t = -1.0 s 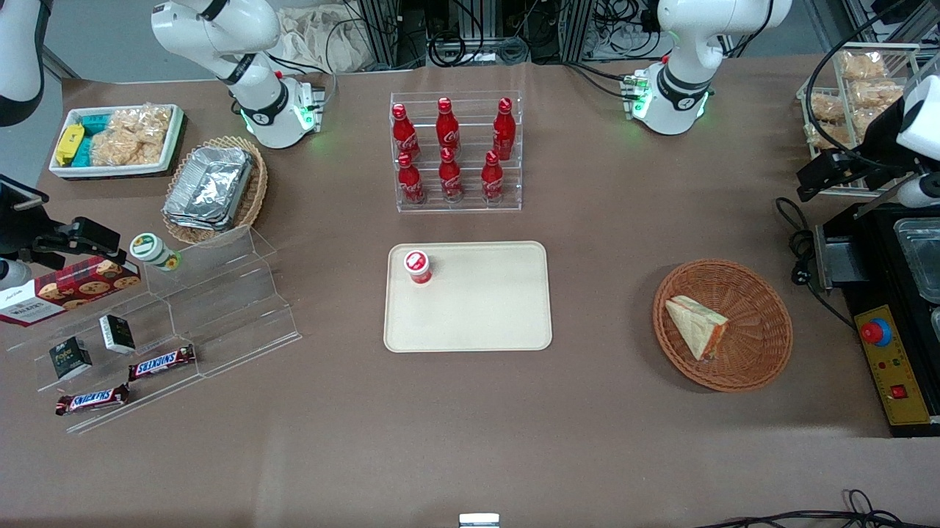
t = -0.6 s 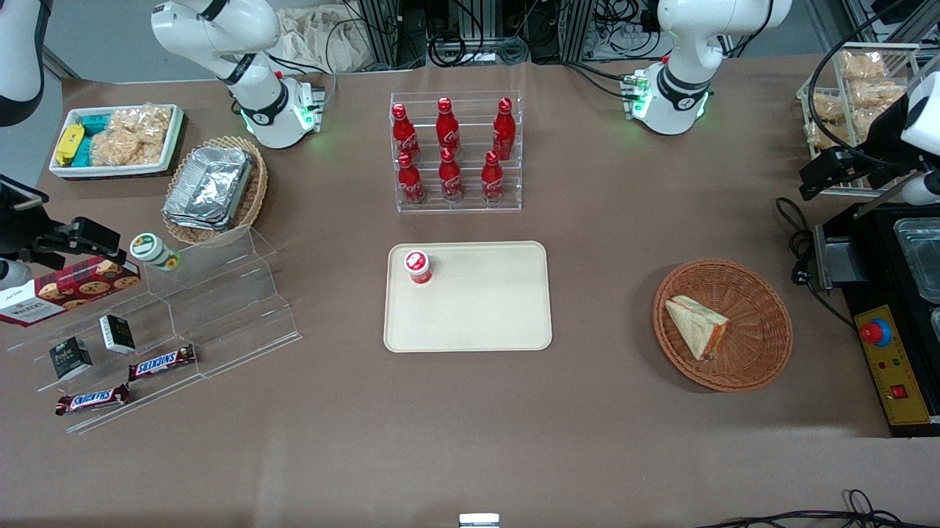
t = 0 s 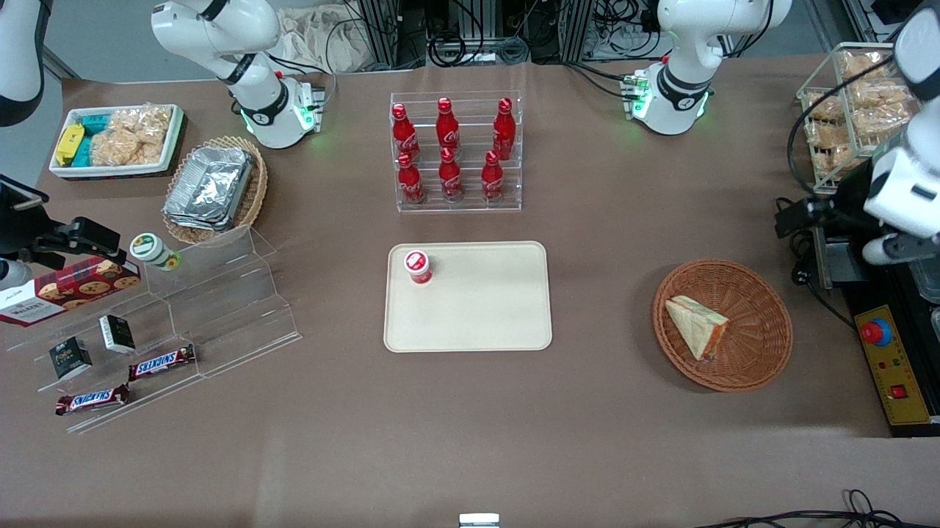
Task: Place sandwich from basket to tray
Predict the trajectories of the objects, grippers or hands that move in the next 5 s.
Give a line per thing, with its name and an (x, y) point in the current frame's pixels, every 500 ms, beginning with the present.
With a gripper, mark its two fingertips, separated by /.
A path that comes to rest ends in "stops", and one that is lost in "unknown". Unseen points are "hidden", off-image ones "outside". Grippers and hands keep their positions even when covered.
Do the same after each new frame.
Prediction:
wrapped triangular sandwich: (696, 326) (696, 326) (696, 326) (696, 326) (696, 326) (710, 327) (715, 246) (669, 202) (554, 224) (517, 281) (513, 301)
gripper: (784, 239)/(839, 229) (748, 302)/(793, 289) (721, 329)/(760, 315) (707, 343)/(742, 328) (704, 342)/(726, 330) (728, 343)/(734, 339) (774, 260)/(781, 257) (667, 165)/(676, 162) (546, 213)/(553, 210) (520, 295)/(526, 292) (515, 310)/(521, 308)

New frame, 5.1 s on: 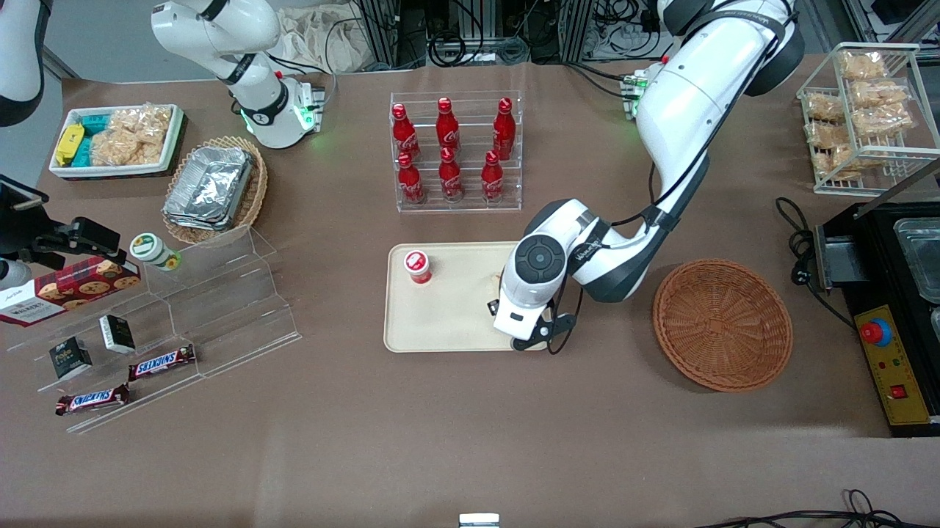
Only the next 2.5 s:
gripper: (515, 312)/(521, 309) (507, 319)/(527, 310) (551, 321)/(590, 291) (635, 313)/(674, 278) (733, 289)/(782, 263) (801, 245)/(860, 233)

